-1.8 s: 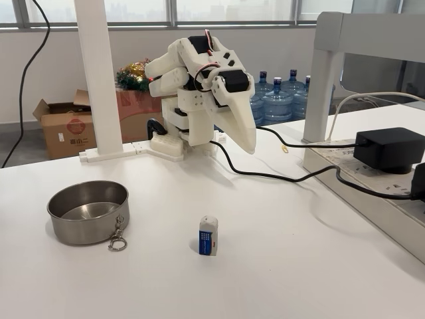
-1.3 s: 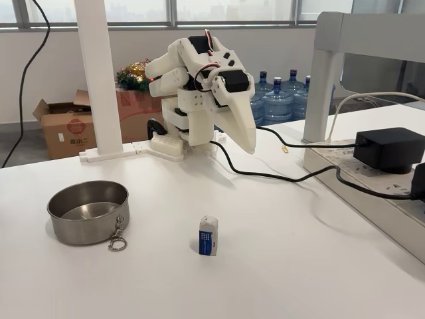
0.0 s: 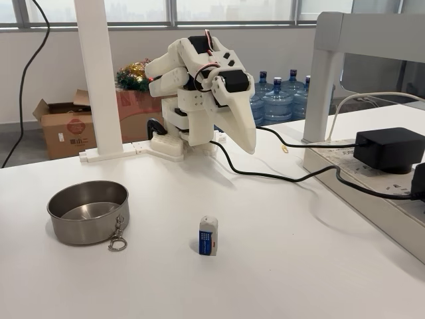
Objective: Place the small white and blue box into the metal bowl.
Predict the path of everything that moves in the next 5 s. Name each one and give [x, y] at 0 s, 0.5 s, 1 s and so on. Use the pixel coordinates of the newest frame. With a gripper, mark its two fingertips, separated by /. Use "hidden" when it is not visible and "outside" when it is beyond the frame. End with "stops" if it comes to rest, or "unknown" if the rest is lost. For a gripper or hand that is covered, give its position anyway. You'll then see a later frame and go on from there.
gripper: [249, 149]/[249, 149] [249, 149]/[249, 149] [229, 155]/[229, 155] [208, 177]/[208, 177] [205, 179]/[205, 179] [218, 201]/[195, 202] [220, 206]/[195, 208] [222, 216]/[186, 219] [223, 231]/[188, 234] [224, 231]/[188, 235] [224, 230]/[209, 232]

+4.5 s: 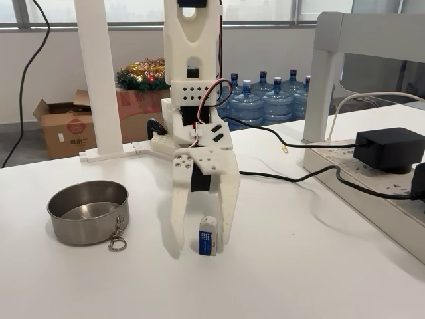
small white and blue box: [209, 236] [213, 235] [199, 223] [136, 177] [89, 171] hidden hidden hidden hidden hidden hidden
gripper: [224, 231]/[188, 235] [224, 230]/[209, 232] [214, 220]/[200, 221] [136, 167]/[123, 167] [90, 166]/[81, 165] [96, 161]/[77, 158] [178, 106]/[178, 106] [301, 99]/[301, 99] [264, 139]/[264, 139] [241, 154]/[241, 154] [239, 153]/[239, 152]

